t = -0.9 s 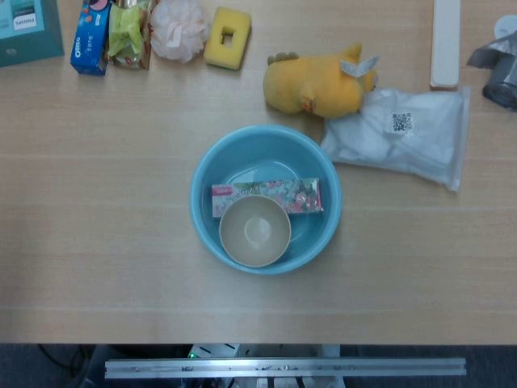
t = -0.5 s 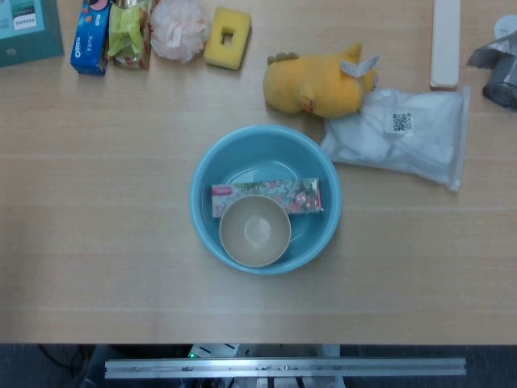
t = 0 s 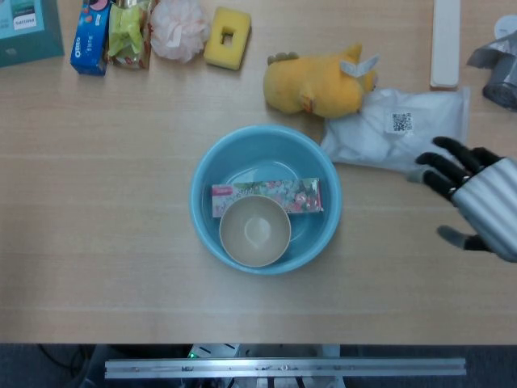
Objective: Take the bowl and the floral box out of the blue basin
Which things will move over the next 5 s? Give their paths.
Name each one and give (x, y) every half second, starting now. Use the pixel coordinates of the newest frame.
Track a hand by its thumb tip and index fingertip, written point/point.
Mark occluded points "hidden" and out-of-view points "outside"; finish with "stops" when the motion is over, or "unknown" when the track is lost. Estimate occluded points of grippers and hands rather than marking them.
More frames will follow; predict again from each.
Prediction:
beige bowl: (255, 230) (255, 230) (255, 230) (250, 230) (244, 226) (259, 216) (324, 166) (371, 145) (383, 169) (391, 187) (393, 192)
five-fingered robot hand: (439, 231)/(408, 175) (326, 233)/(294, 212) (280, 235)/(255, 221) (272, 236)/(250, 224) (270, 234)/(254, 224) (284, 223)/(270, 213) (348, 176)/(334, 165) (394, 157)/(377, 142) (404, 179)/(369, 147) (394, 198)/(343, 148) (351, 212)/(295, 158)

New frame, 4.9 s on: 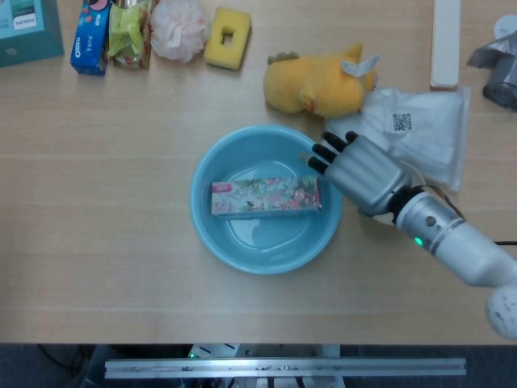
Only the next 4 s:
floral box: (266, 197) (267, 200) (271, 204) (265, 194) (311, 155) (356, 135) (341, 137) stops
five-fingered robot hand: (360, 212)/(300, 155) (313, 215)/(274, 171) (291, 219)/(263, 186) (285, 209)/(257, 177) (341, 176)/(311, 135) (387, 160)/(358, 115) (375, 163)/(329, 101) (427, 137)/(389, 64) outside

